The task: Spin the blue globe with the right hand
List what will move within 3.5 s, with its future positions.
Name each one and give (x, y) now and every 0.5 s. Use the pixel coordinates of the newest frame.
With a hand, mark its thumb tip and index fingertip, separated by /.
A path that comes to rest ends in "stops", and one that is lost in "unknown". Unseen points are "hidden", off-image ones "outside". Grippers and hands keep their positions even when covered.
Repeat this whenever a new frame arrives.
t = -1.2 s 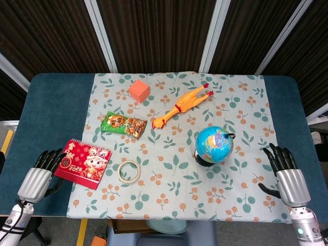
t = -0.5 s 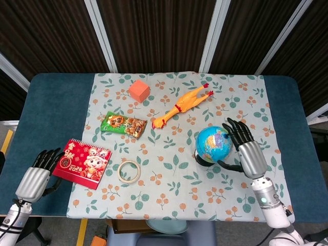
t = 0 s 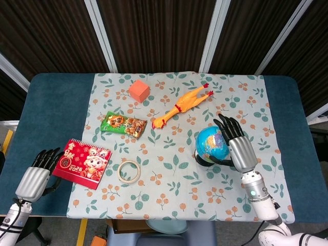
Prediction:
right hand: (210, 157)/(214, 119) (217, 156)/(222, 119) (226, 155)/(231, 119) (234, 157)/(239, 121) (219, 161)/(221, 124) (215, 158)/(218, 121) (224, 156)/(227, 120) (234, 153)/(238, 118)

